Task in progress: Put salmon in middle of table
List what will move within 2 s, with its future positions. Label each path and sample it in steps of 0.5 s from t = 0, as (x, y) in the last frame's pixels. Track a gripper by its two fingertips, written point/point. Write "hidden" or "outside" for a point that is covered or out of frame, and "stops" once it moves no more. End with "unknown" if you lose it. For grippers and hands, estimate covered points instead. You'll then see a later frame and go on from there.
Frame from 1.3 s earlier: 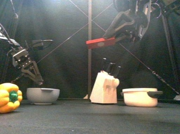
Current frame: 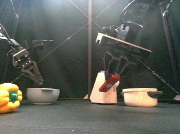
red salmon block: (109, 83) (109, 98) (111, 107) (110, 107) (109, 107)
right gripper: (107, 81)/(116, 80) (102, 92)/(116, 90) (101, 101)/(120, 100) (97, 110)/(118, 109) (98, 100)/(118, 99)

